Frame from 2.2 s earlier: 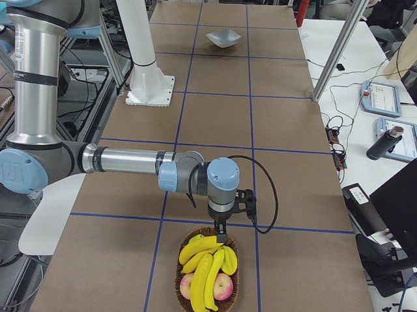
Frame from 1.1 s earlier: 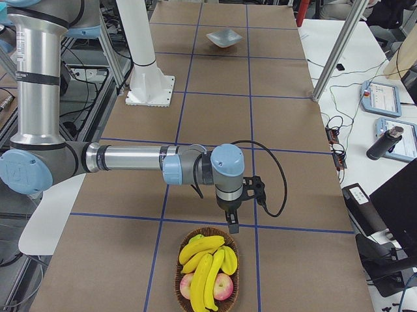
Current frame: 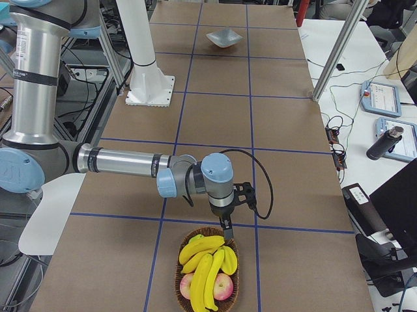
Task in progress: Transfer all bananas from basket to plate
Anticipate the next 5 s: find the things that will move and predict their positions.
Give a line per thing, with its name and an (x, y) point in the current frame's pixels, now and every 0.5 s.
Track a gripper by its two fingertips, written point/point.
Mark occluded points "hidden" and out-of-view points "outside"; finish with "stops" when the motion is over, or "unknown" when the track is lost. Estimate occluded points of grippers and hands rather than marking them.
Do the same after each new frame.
short curved yellow banana: (198, 246) (198, 246) (198, 246) (198, 246) (198, 246) (199, 245) (201, 245) (204, 238) (208, 230) (207, 222) (206, 214)
robot's right gripper: (222, 215)/(228, 237) (215, 226)/(221, 247) (210, 231)/(215, 251) (210, 232)/(213, 252) (209, 234)/(212, 252) (208, 238)/(211, 251) (211, 239)/(214, 248) (216, 232)/(219, 241) (218, 222)/(222, 231) (221, 211)/(225, 220) (217, 212)/(221, 222)

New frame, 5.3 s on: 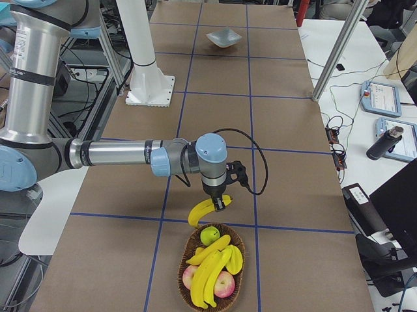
short curved yellow banana: (206, 208) (222, 182) (238, 157) (254, 131) (253, 111) (251, 91) (250, 71) (245, 65) (241, 59) (237, 55) (236, 56)
robot's left gripper: outside outside outside outside outside (250, 7)/(246, 5) (252, 24)/(249, 22) (247, 37)/(243, 33) (246, 43)/(242, 39) (243, 46)/(238, 42) (234, 51)/(227, 47)
robot's right gripper: (215, 201)/(218, 211) (228, 183)/(231, 192) (251, 156)/(253, 165) (262, 126)/(263, 134) (263, 100)/(263, 108) (261, 82)/(260, 90) (258, 67)/(256, 75) (254, 64)/(250, 71) (249, 57)/(244, 63) (247, 53)/(242, 58) (246, 53)/(242, 58)

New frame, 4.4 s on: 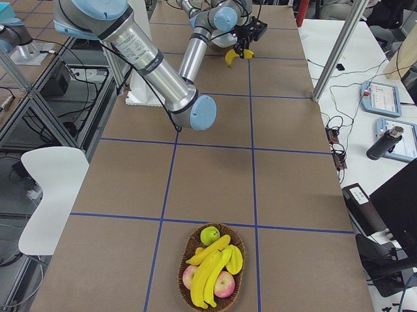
short curved yellow banana: (238, 55) (236, 56) (234, 57) (231, 57) (228, 57) (227, 56) (226, 56) (226, 55) (226, 54) (224, 51) (223, 47)
robot's left gripper: (244, 46)/(239, 42) (235, 50)/(229, 46) (231, 52)/(223, 48) (228, 54)/(220, 51) (225, 57)/(219, 53) (224, 58)/(220, 55) (224, 57)/(220, 55) (224, 58)/(220, 56) (224, 58)/(220, 56) (223, 56)/(219, 55) (222, 51)/(218, 48)
robot's right gripper: (246, 53)/(242, 59) (246, 53)/(242, 58) (243, 55)/(239, 60) (239, 56)/(234, 61) (238, 55)/(234, 59) (236, 54)/(232, 59) (235, 54)/(232, 59) (238, 49)/(232, 58) (242, 50)/(236, 63) (242, 54)/(237, 67) (244, 60)/(240, 73)

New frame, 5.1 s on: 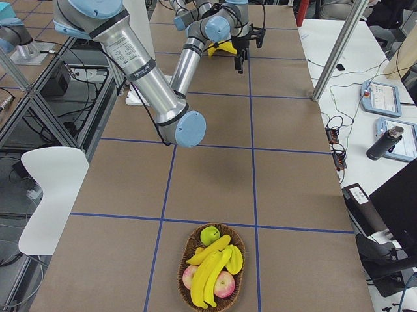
short curved yellow banana: (223, 47) (226, 40) (229, 34) (228, 30) (227, 28) (226, 31) (225, 34) (225, 37) stops
robot's left gripper: (222, 50)/(218, 48) (224, 46)/(221, 44) (231, 36)/(228, 36) (227, 30)/(225, 31) (222, 27)/(219, 30) (225, 29)/(222, 32) (227, 29)/(222, 34) (227, 27)/(220, 33) (229, 24)/(222, 29) stops
robot's right gripper: (245, 61)/(241, 73) (253, 73)/(251, 86) (261, 92)/(261, 106) (263, 113)/(268, 128) (264, 132)/(271, 148) (264, 136)/(272, 154) (265, 136)/(272, 153) (264, 137)/(271, 155) (259, 159)/(268, 178) (238, 194)/(250, 215) (215, 231)/(228, 253)

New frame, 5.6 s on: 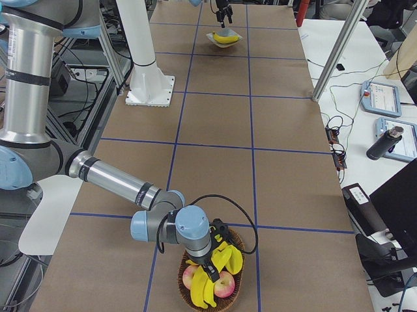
long yellow banana: (201, 279) (201, 279) (201, 279) (201, 279) (204, 278) (206, 278) (208, 279) (204, 285) (200, 291) (228, 274) (261, 246)
robot's right gripper: (199, 255)/(213, 276) (203, 261)/(214, 277) (205, 264)/(215, 279) (202, 264)/(214, 282) (202, 265)/(212, 280) (209, 265)/(216, 276) (215, 262)/(223, 273) (208, 266)/(215, 277) (203, 275)/(210, 287) (227, 272)/(235, 284) (265, 234)/(273, 245)

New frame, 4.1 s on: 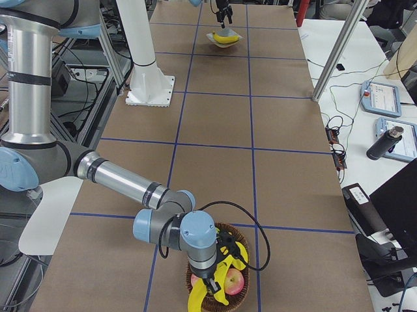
long yellow banana: (199, 292) (236, 269) (264, 233) (273, 177) (264, 132) (255, 86) (247, 65) (243, 58) (241, 55) (239, 52) (237, 50)
robot's left gripper: (230, 25)/(224, 29) (230, 25)/(224, 29) (232, 26)/(226, 30) (239, 29)/(233, 31) (240, 37)/(234, 37) (241, 46)/(235, 45) (241, 48)/(236, 47) (238, 51)/(232, 49) stops
robot's right gripper: (203, 276)/(210, 289) (236, 267)/(244, 279) (271, 220)/(278, 231) (278, 155)/(282, 164) (267, 101)/(267, 110) (262, 75)/(259, 83) (254, 59)/(249, 66) (249, 50)/(243, 56) (247, 48)/(242, 54) (245, 47)/(240, 52) (244, 46)/(239, 52)

